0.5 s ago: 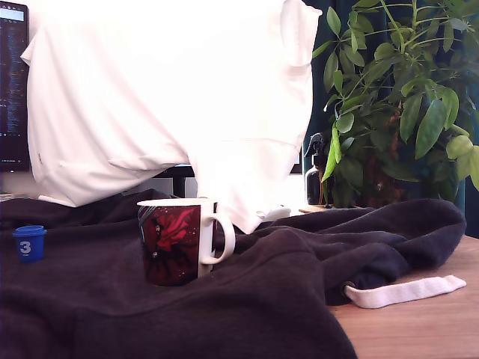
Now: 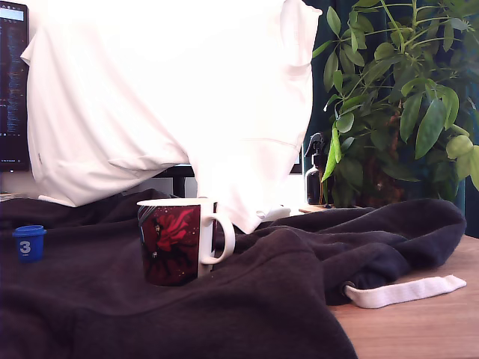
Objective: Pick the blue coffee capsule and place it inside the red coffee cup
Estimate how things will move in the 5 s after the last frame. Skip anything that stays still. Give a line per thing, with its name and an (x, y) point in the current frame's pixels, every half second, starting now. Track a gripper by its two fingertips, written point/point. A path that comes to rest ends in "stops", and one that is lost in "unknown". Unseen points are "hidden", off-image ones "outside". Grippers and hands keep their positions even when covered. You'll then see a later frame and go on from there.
blue coffee capsule: (29, 243) (29, 243) (29, 243) (29, 243) (30, 244) (42, 236) (79, 213) (128, 190) (177, 168) hidden hidden
gripper: outside outside outside outside/(36, 221) (16, 246)/(61, 244) (36, 251)/(53, 250) (102, 204)/(111, 197) (172, 147)/(179, 137) (189, 174)/(201, 167) (171, 154)/(198, 141) (54, 78)/(69, 74)

